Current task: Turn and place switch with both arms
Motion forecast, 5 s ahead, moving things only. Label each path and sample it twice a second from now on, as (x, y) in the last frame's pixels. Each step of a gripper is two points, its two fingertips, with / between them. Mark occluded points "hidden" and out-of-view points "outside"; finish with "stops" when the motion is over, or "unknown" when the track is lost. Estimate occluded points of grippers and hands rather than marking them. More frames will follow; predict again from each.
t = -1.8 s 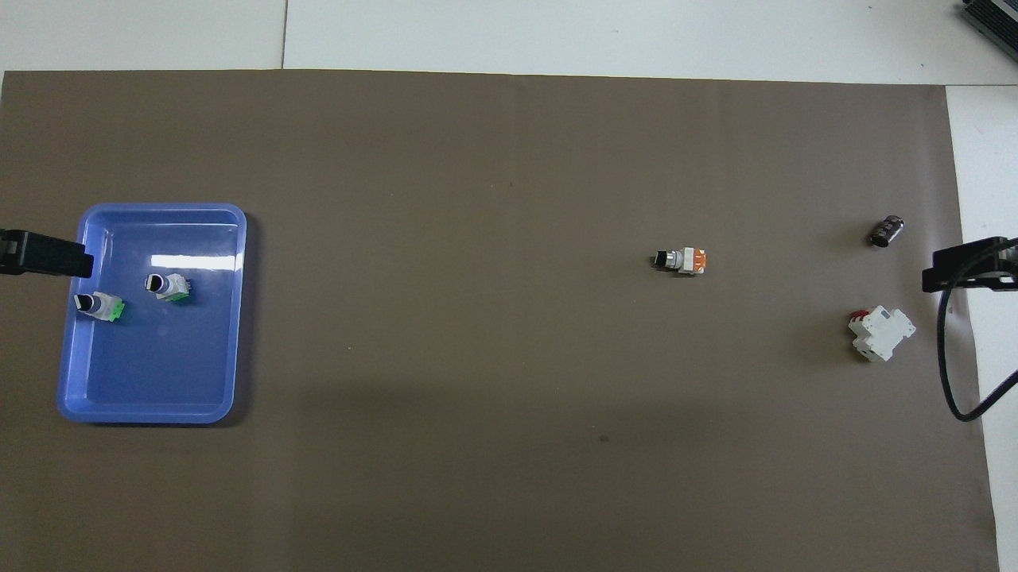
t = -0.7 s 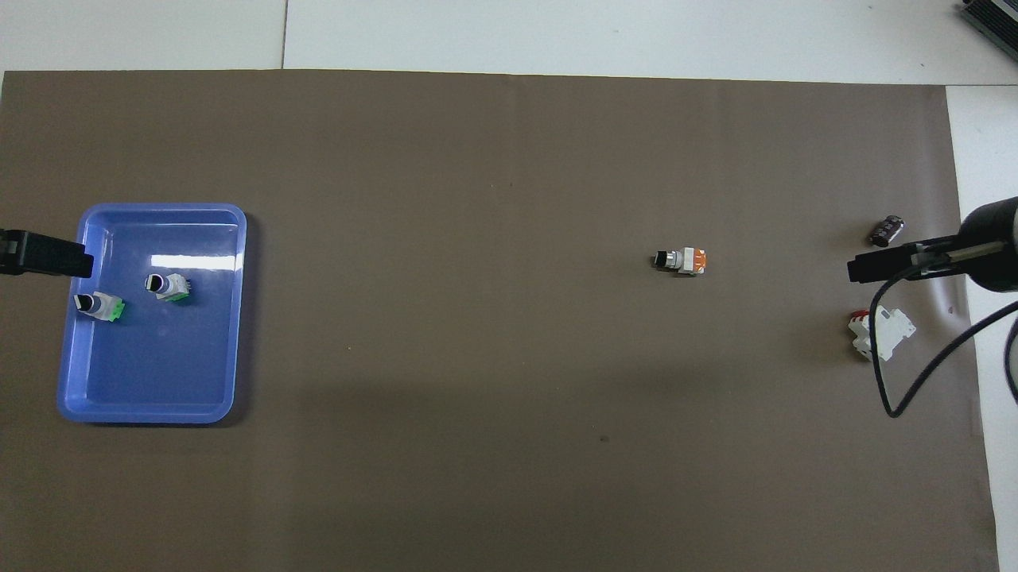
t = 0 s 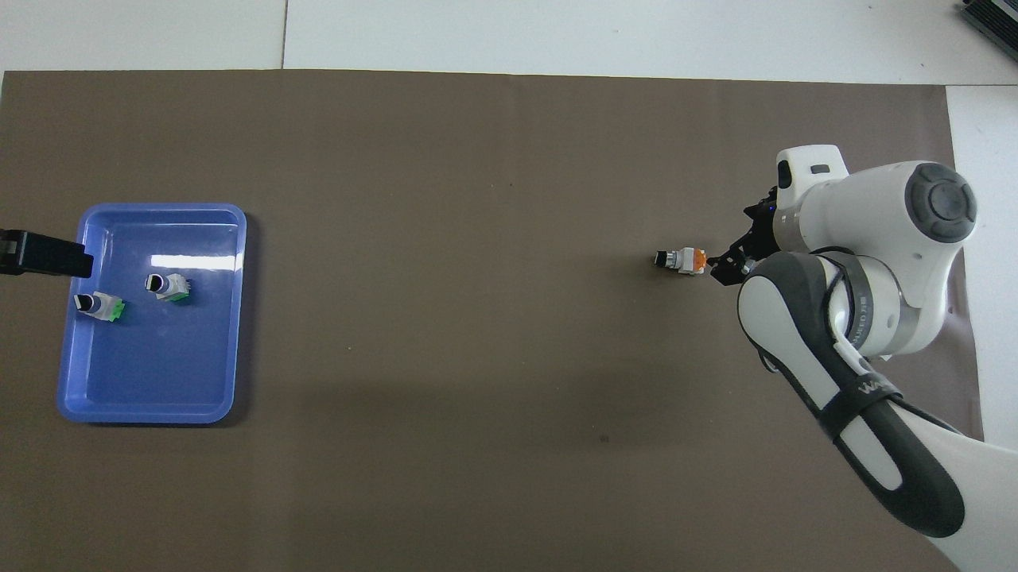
orange and white selector switch: (681, 261) (681, 261) (681, 261) (681, 261) (680, 261) (667, 261) (617, 245) (530, 239) (447, 272) (429, 290) (413, 301)
robot's left gripper: (81, 264)/outside (81, 264)/outside (81, 264)/outside (81, 264)/outside (82, 264)/outside (85, 265)/outside (84, 267)/outside (97, 264)/(4, 257) (178, 273)/(104, 282) (228, 254)/(171, 298) (301, 256)/(259, 311)
robot's right gripper: (745, 216)/(711, 262) (708, 238)/(691, 290) (701, 236)/(685, 288) (694, 237)/(681, 288) (691, 240)/(679, 286) (678, 252)/(673, 276) (644, 220)/(643, 247) (522, 222)/(519, 253) (437, 257)/(431, 294) (433, 269)/(428, 305) (415, 278)/(410, 315)

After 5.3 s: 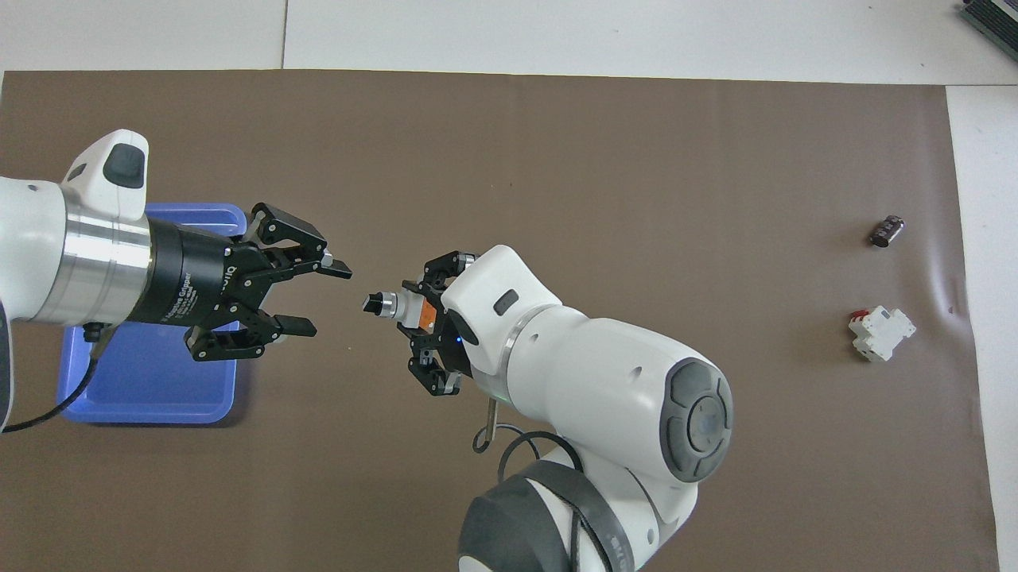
robot's left gripper: (340, 270)/(308, 322) (341, 281)/(328, 316) (342, 293)/(334, 322) (343, 285)/(337, 323) (352, 273)/(351, 320) (354, 273)/(360, 313) (362, 282)/(368, 320) (379, 295)/(383, 324) (368, 294)/(373, 323) stops

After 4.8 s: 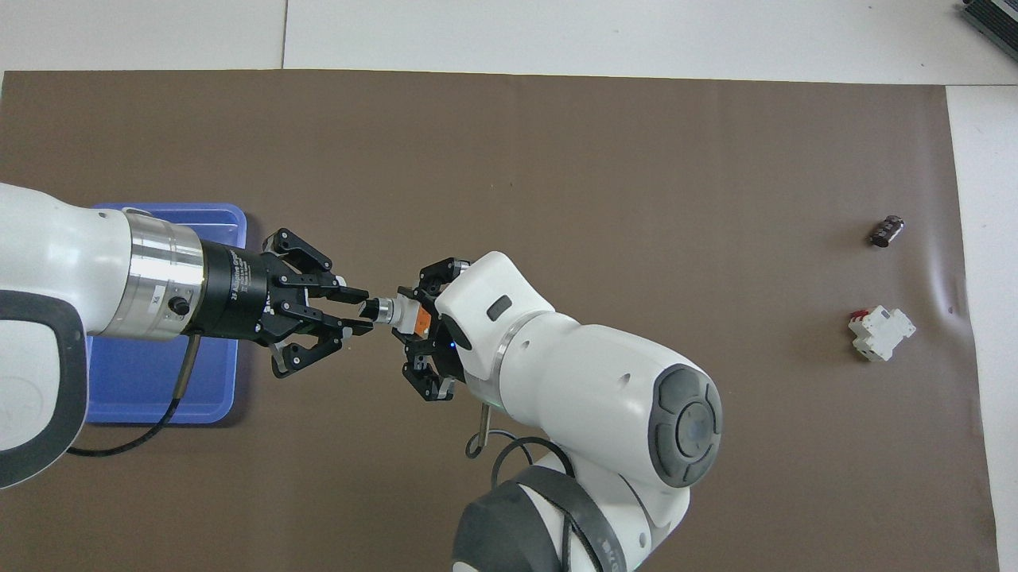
robot's left gripper: (360, 297)/(364, 325) (363, 303)/(366, 320) (364, 306)/(365, 315) (364, 305)/(364, 314) (366, 301)/(364, 310) (369, 298)/(365, 306) (372, 299)/(366, 303) (371, 305)/(365, 307) (368, 312)/(362, 312) (365, 318)/(359, 317) (343, 316)/(336, 315)

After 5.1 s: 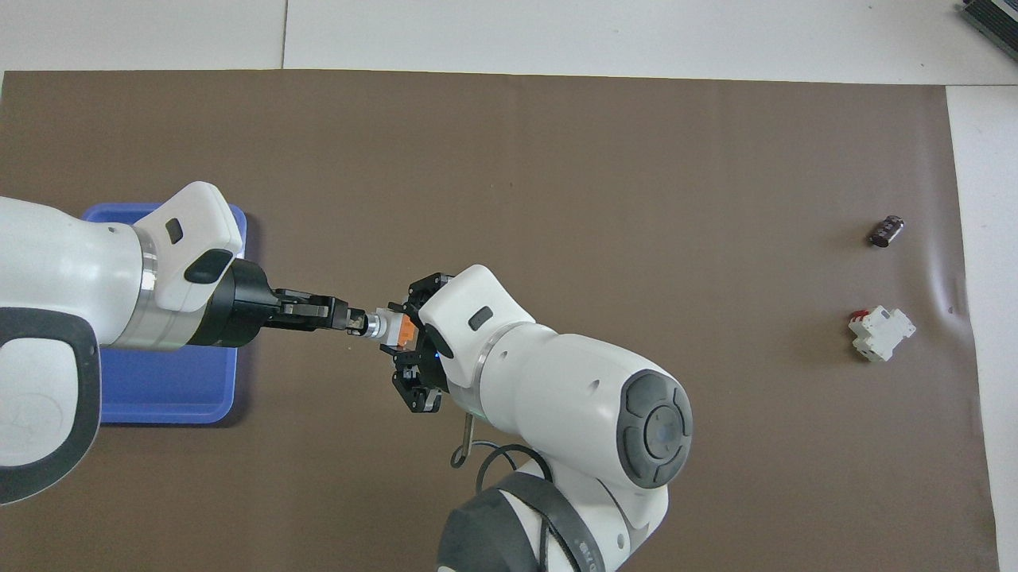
orange and white selector switch: (382, 326) (297, 316) (207, 293) (153, 270) (120, 271) (116, 282) (124, 295) (143, 300) (144, 298) (148, 295) (153, 292)
robot's left gripper: (326, 314)/(320, 314) (277, 308)/(270, 308) (189, 288)/(182, 288) (132, 262)/(125, 262) (91, 264)/(84, 263) (96, 275)/(89, 274) (103, 288)/(96, 287) (126, 291)/(121, 289) (126, 291)/(120, 288) (134, 284)/(128, 281) (139, 282)/(134, 279)
robot's right gripper: (408, 284)/(395, 340) (438, 253)/(415, 330) (590, 179)/(553, 245) (739, 129)/(684, 181) (892, 167)/(820, 186) outside/(939, 242) outside/(980, 281) outside/(962, 278) outside/(959, 273) outside/(976, 276) outside/(966, 277)

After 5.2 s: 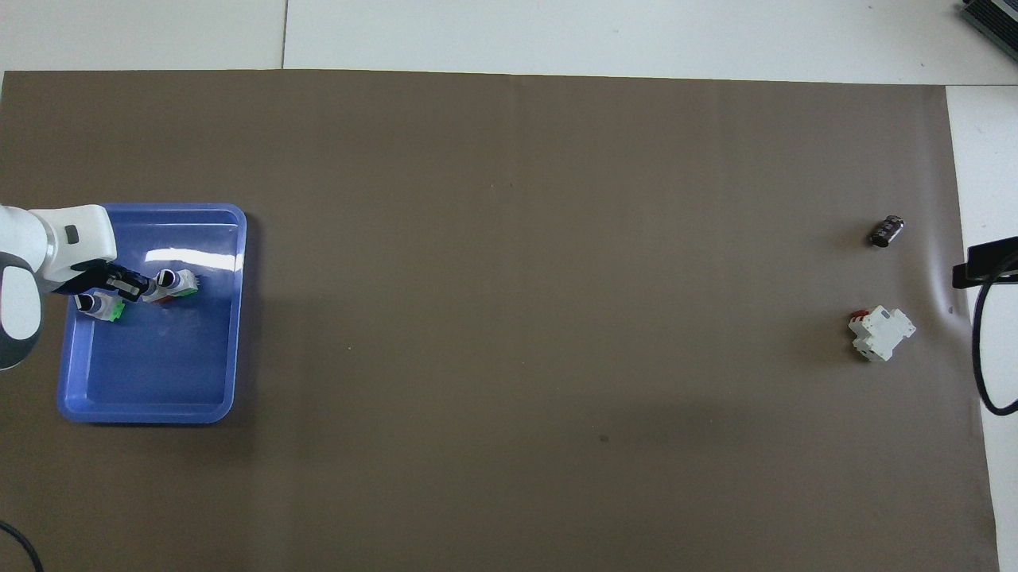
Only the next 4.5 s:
robot's left gripper: (140, 281)/(134, 279) (148, 280)/(143, 277) (150, 280)/(144, 277) (161, 284)/(137, 271) (160, 272)/(125, 253) (158, 251)/(123, 233) (172, 234)/(129, 222) (152, 245)/(95, 236) (114, 273)/(27, 268) (105, 263)/(15, 259)
robot's right gripper: outside/(961, 277) (1013, 292)/(922, 281) (989, 294)/(900, 286) (993, 295)/(903, 286) (997, 296)/(907, 287) (1008, 298)/(916, 289) (998, 300)/(908, 290) (997, 296)/(909, 286) (1012, 295)/(924, 284) (1006, 295)/(918, 284)

